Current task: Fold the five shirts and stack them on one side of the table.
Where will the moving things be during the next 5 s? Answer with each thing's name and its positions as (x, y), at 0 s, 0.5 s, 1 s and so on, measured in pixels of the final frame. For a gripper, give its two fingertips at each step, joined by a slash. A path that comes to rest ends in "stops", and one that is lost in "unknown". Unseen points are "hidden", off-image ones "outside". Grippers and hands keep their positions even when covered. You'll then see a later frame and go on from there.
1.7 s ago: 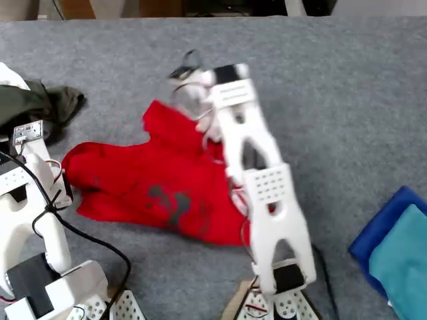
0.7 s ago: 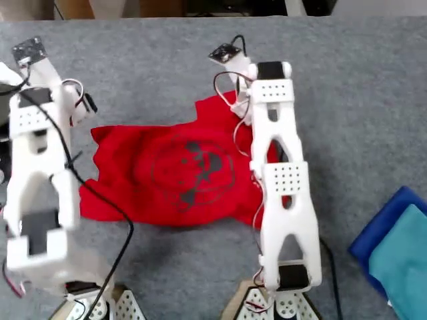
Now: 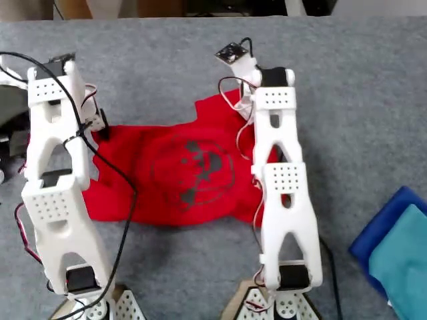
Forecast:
red t-shirt: (192, 163) (192, 163) (192, 163) (190, 162) (186, 158) (181, 156) (182, 160) stops
left gripper: (107, 140)/(87, 142) (105, 137)/(93, 139) (103, 131)/(96, 133) (100, 120)/(94, 122) (90, 104)/(84, 106) (79, 96)/(73, 99) (89, 110)/(83, 112) (89, 118)/(83, 120) (81, 120)/(75, 123) stops
right gripper: (251, 122)/(265, 113) (251, 122)/(265, 113) (251, 122)/(264, 113) (251, 121)/(262, 114) (251, 119)/(259, 114) (242, 106)/(249, 102) (235, 114)/(242, 110) (237, 116)/(247, 110) (242, 105)/(256, 97) (225, 115)/(242, 103) (232, 115)/(241, 109)

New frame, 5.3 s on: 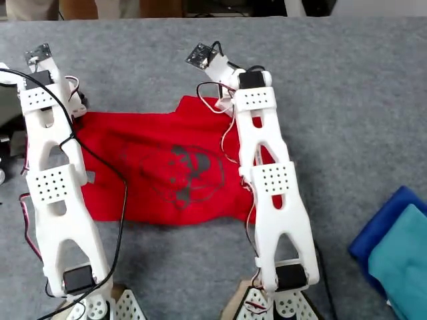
red t-shirt: (182, 161) (183, 157) (185, 152) (182, 158) stops
right gripper: (234, 114)/(240, 109) (237, 95)/(242, 90) (231, 79)/(236, 73) (211, 107)/(218, 101) (213, 105)/(223, 94) (225, 105)/(234, 90) (232, 106)/(240, 88) (221, 113)/(225, 95) (213, 117)/(216, 103) (214, 111)/(216, 104) (218, 101)/(221, 94)

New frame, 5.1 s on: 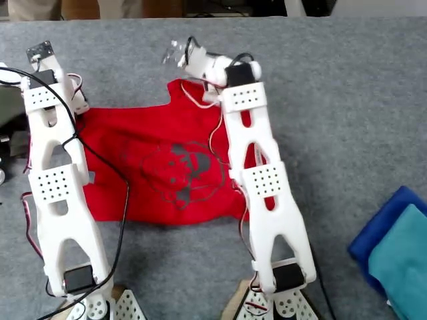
red t-shirt: (183, 157) (194, 113) (204, 101) (229, 144) (234, 173) (212, 145) (204, 117) (204, 131) (207, 146) (210, 156) (210, 160)
left gripper: (83, 117)/(77, 120) (97, 55)/(91, 57) (53, 7)/(45, 9) (28, 57)/(19, 61) (44, 111)/(35, 114) (65, 90)/(57, 93) (83, 55)/(76, 57) (98, 77)/(92, 78) (112, 113)/(105, 114) (117, 143)/(110, 143) (115, 157)/(108, 157)
right gripper: (219, 99)/(222, 92) (261, 15)/(269, 10) (356, 28)/(371, 19) (404, 86)/(416, 81) (399, 74)/(408, 71) (339, 20)/(352, 12) (295, 19)/(304, 13) (285, 48)/(292, 42) (288, 82)/(294, 76) (290, 114)/(297, 108) (290, 162)/(296, 156)

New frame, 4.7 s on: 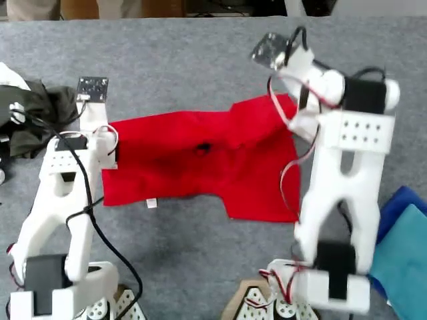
red t-shirt: (210, 159) (210, 161) (210, 162) (210, 162) (211, 163) (211, 165) (211, 166) (211, 166) (209, 165) (203, 163) (203, 163)
left gripper: (116, 151)/(109, 151) (114, 161)/(108, 161) (118, 172)/(112, 172) (121, 182)/(114, 180) (120, 182)/(106, 181) (119, 180)/(95, 181) (120, 174)/(90, 176) (129, 151)/(107, 154) (119, 146)/(106, 148) (99, 137)/(91, 139) (107, 133)/(99, 135)
right gripper: (291, 125)/(298, 119) (289, 186)/(295, 181) (291, 208)/(296, 203) (292, 211)/(297, 205) (292, 208)/(302, 198) (293, 205)/(308, 189) (292, 194)/(310, 175) (279, 152)/(298, 139) (278, 141)/(291, 133) (279, 133)/(288, 128) (274, 122)/(282, 117)

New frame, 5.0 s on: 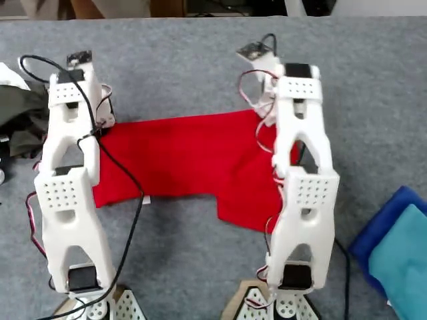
red t-shirt: (203, 163) (202, 163) (202, 163) (202, 163) (202, 163) (202, 163) (202, 163) (201, 163) (199, 160) (194, 155) (190, 152)
left gripper: (107, 133)/(99, 135) (101, 125)/(92, 127) (104, 133)/(95, 134) (106, 141)/(97, 143) (102, 155)/(93, 157) (98, 169)/(90, 172) stops
right gripper: (274, 122)/(282, 117) (280, 102)/(290, 96) (281, 124)/(290, 116) (280, 150)/(286, 139) (263, 193)/(268, 178) (247, 235)/(249, 217) (249, 235)/(252, 209) (249, 226)/(251, 208) (251, 206)/(252, 198) (254, 176)/(256, 168) (248, 146)/(250, 138)

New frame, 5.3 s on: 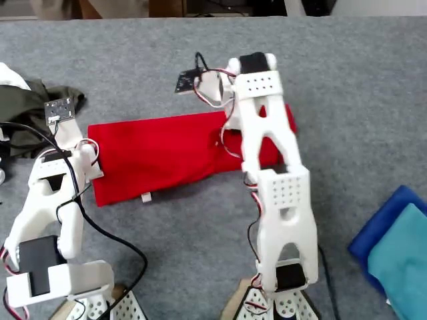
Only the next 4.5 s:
red t-shirt: (189, 150) (189, 151) (189, 151) (189, 151) (189, 151) (190, 151) (190, 151) (196, 149) (214, 144) (230, 143)
left gripper: (98, 169)/(90, 172) (98, 169)/(90, 172) (90, 163)/(79, 166) (94, 161)/(76, 167) (96, 161)/(71, 167) (104, 163)/(81, 167) (107, 165)/(93, 167) (123, 152)/(116, 152) (168, 117)/(161, 115) (239, 122)/(232, 121)
right gripper: (236, 128)/(238, 120) (248, 114)/(252, 101) (229, 144)/(234, 134) (216, 152)/(222, 143) (249, 131)/(257, 123) (299, 131)/(309, 124) (310, 143)/(320, 138) (329, 149)/(338, 147) (354, 158)/(363, 160) (354, 158)/(363, 160)

